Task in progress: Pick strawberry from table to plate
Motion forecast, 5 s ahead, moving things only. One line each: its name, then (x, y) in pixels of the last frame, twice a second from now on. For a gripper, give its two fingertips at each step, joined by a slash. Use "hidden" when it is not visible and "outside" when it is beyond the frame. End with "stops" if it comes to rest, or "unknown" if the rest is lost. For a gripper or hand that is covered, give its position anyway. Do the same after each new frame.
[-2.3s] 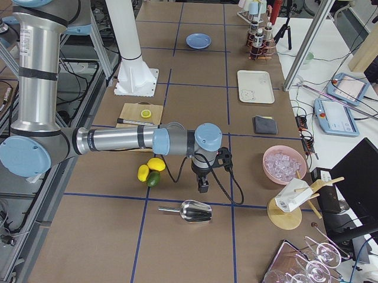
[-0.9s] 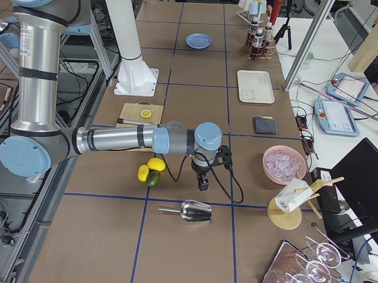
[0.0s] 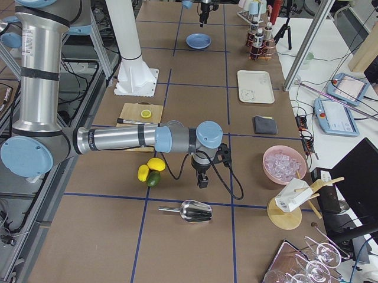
blue plate: (198, 41) (198, 41) (198, 41) (199, 44) (200, 59) (201, 74) (201, 79) (200, 82) stops
left gripper: (203, 188)/(202, 185) (203, 187)/(202, 184) (203, 186)/(202, 183) (203, 185)/(201, 182) (203, 185)/(201, 182) (203, 185)/(201, 181) (203, 184)/(201, 180) (202, 181)/(200, 177) (201, 175)/(199, 171) (200, 169)/(198, 165) (199, 166)/(198, 162)
right gripper: (201, 27)/(202, 25) (201, 30)/(202, 28) (201, 33)/(202, 31) (201, 38)/(202, 36) (200, 52)/(201, 50) (200, 65)/(200, 64) (198, 71)/(199, 69) (198, 74)/(198, 72) (198, 73)/(198, 71) stops

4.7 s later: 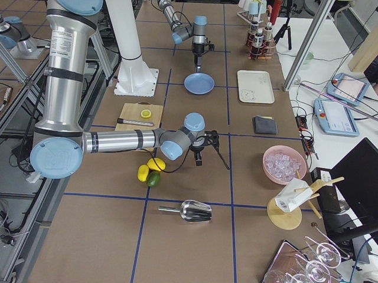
left gripper: (199, 166)/(198, 162) (199, 166)/(198, 162) (200, 167)/(198, 162) (200, 165)/(199, 161) (201, 162)/(200, 160) (199, 137)/(198, 135) (197, 112)/(196, 110) (196, 94)/(195, 93) (198, 90)/(196, 88) (199, 86)/(197, 84) (200, 84)/(198, 82)
right gripper: (198, 72)/(198, 69) (198, 72)/(198, 69) (198, 72)/(198, 69) (198, 72)/(198, 69) (198, 72)/(198, 69) (202, 68)/(201, 65) (205, 64)/(204, 61) (208, 59)/(207, 56) (211, 52)/(210, 49) (214, 45)/(212, 42) (215, 41)/(214, 39)

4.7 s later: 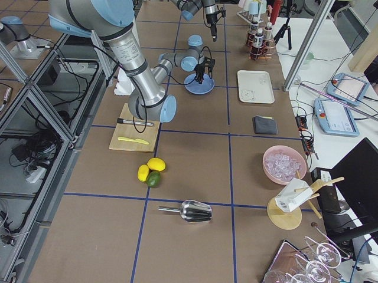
left gripper: (200, 84)/(198, 82) (201, 85)/(198, 83) (201, 86)/(198, 83) (200, 87)/(198, 83) (201, 89)/(199, 85) (202, 91)/(200, 87) (204, 99)/(204, 96) (211, 126)/(211, 122) (211, 153)/(210, 150) (210, 179)/(209, 175) (207, 183)/(206, 180)
right gripper: (215, 41)/(214, 39) (215, 42)/(214, 39) (215, 42)/(214, 40) (215, 42)/(214, 39) (215, 40)/(214, 38) (215, 39)/(214, 36) (215, 34)/(215, 32) (219, 21)/(218, 18) outside outside outside

